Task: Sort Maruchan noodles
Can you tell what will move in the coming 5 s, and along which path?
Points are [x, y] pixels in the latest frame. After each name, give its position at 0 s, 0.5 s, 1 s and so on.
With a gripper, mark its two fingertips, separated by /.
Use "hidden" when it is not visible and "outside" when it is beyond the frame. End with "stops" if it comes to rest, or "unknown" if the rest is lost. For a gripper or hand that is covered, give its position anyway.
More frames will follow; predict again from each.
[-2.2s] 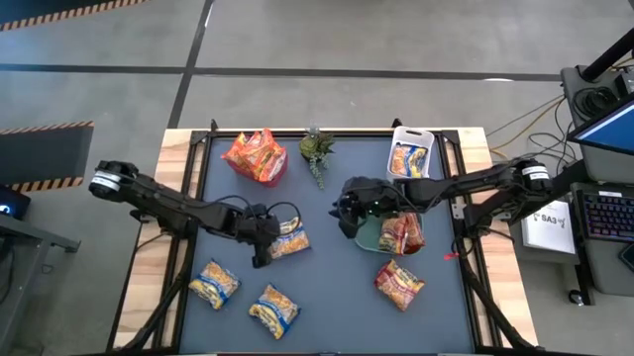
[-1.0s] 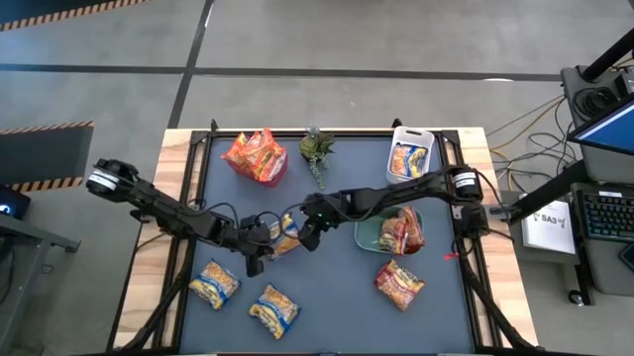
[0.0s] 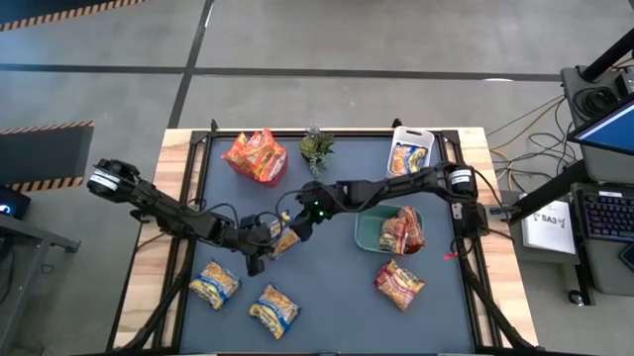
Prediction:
blue and yellow noodle packet: [282, 235] [281, 234] [282, 231] [282, 230] [282, 230] [282, 229] [281, 227] [305, 214] [295, 238] stops
robot's left gripper: [272, 250]/[272, 250] [273, 249]/[273, 249] [274, 246]/[274, 246] [274, 245]/[274, 245] [275, 243]/[276, 247] [280, 218]/[280, 222] [269, 181]/[271, 186] [267, 185]/[270, 190] [274, 208]/[275, 212] [283, 235]/[284, 240] [284, 244]/[285, 248]
robot's right gripper: [290, 227]/[297, 217] [286, 232]/[293, 223] [284, 233]/[290, 224] [285, 232]/[289, 226] [286, 231]/[289, 227] [286, 230]/[289, 225] [288, 223]/[289, 220] [309, 197]/[309, 196] [309, 207]/[311, 202] [308, 226]/[314, 217] [307, 242]/[314, 233]

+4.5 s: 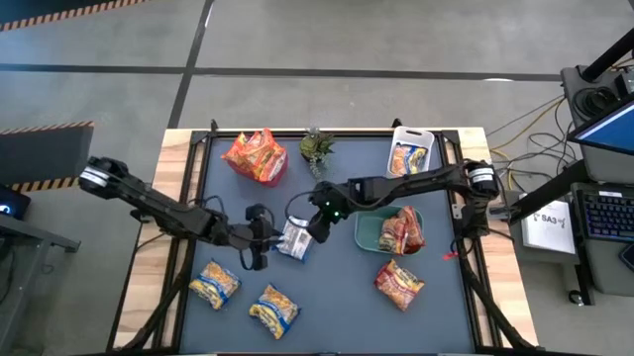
blue and yellow noodle packet: [295, 238] [295, 238] [294, 239] [292, 239] [290, 239] [289, 239] [289, 239] [289, 239] [297, 224] [332, 180] [384, 149]
robot's left gripper: [283, 235]/[284, 240] [284, 244]/[285, 248] [278, 245]/[278, 249] [277, 246]/[278, 250] [276, 246]/[277, 250] [277, 246]/[278, 249] [278, 245]/[278, 249] [278, 245]/[279, 249] [273, 236]/[274, 240] [275, 218]/[275, 223] [273, 207]/[274, 212]
robot's right gripper: [308, 226]/[314, 217] [307, 242]/[314, 233] [306, 239]/[315, 230] [305, 238]/[315, 230] [299, 238]/[308, 231] [286, 242]/[292, 235] [287, 242]/[293, 236] [289, 241]/[292, 238] [292, 234]/[294, 230] [330, 187]/[334, 183] [387, 150]/[392, 146]

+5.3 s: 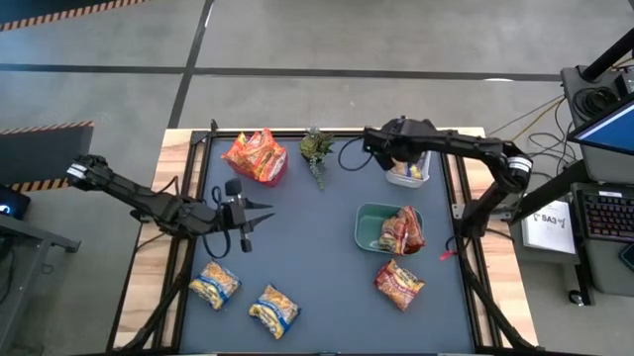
robot's right gripper: [405, 145]/[410, 142] [420, 144]/[424, 141] [417, 148]/[423, 143] [410, 149]/[418, 143] [402, 152]/[409, 147] [402, 152]/[403, 152] [397, 150]/[397, 150] [396, 155]/[396, 155] [392, 150]/[392, 150] [372, 195]/[372, 195] [363, 254]/[363, 254]

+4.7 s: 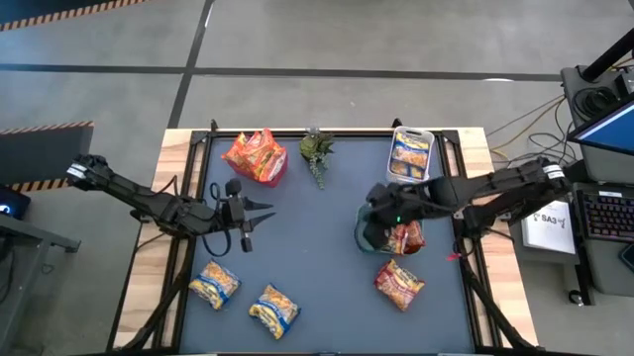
red and yellow noodle packet: [398, 284] [397, 284] [397, 284] [388, 285] [373, 285] [364, 282] [354, 280] stops
robot's left gripper: [274, 207]/[275, 212] [275, 205]/[276, 211] [277, 203]/[278, 208] [288, 208]/[289, 213] [307, 230]/[307, 236] [309, 236]/[309, 242] [308, 246]/[307, 251] [325, 270]/[324, 275] [335, 277]/[334, 282] stops
robot's right gripper: [364, 219]/[364, 219] [374, 281]/[374, 281] [422, 284]/[422, 284] [376, 282]/[376, 282] [399, 287]/[399, 287] [403, 281]/[403, 281] [375, 281]/[375, 281] [390, 302]/[390, 302] [384, 296]/[384, 296] [374, 301]/[383, 296] [362, 294]/[376, 287]

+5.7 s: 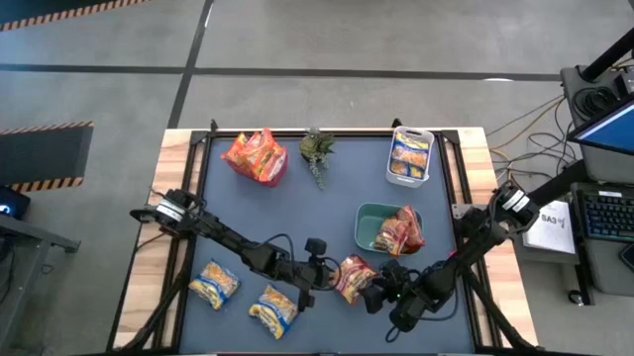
red and yellow noodle packet: [354, 278] [352, 276] [351, 274] [350, 273] [349, 272] [348, 271] [347, 271] [347, 271] [349, 267] [351, 263] [354, 258]
robot's left gripper: [334, 273]/[333, 277] [334, 273]/[333, 278] [333, 270]/[332, 275] [331, 264]/[330, 269] [331, 266]/[330, 270] [331, 266]/[330, 270] [331, 266]/[330, 270] [330, 266]/[329, 270] [323, 264]/[322, 268] [321, 264]/[320, 268] [314, 257]/[313, 262]
robot's right gripper: [359, 291]/[371, 283] [360, 287]/[373, 280] [356, 286]/[367, 278] [354, 281]/[366, 274] [349, 276]/[360, 269] [350, 274]/[359, 268] [353, 272]/[356, 270] [352, 273]/[353, 272] [352, 274]/[353, 272] [352, 273]/[353, 272] [360, 262]/[360, 262]

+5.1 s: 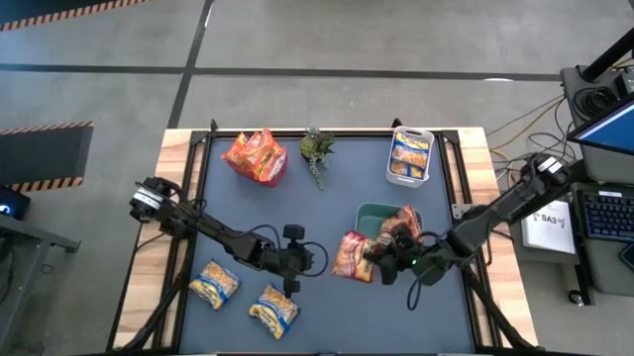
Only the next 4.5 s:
red and yellow noodle packet: [355, 257] [366, 247] [377, 237] [383, 230] [382, 228] [381, 227] [379, 226] stops
robot's left gripper: [314, 256]/[313, 261] [314, 256]/[314, 261] [314, 256]/[314, 261] [314, 256]/[314, 261] [314, 256]/[314, 261] [314, 256]/[314, 261] [314, 256]/[314, 261] [314, 256]/[314, 261] [315, 258]/[315, 262] [307, 269]/[306, 274]
robot's right gripper: [364, 256]/[365, 256] [403, 222]/[403, 222] [399, 222]/[399, 221] [386, 220]/[387, 220] [380, 223]/[382, 223] [380, 222]/[387, 217] [380, 218]/[383, 216] [370, 223]/[370, 223] [369, 215]/[369, 215] [373, 206]/[373, 206]

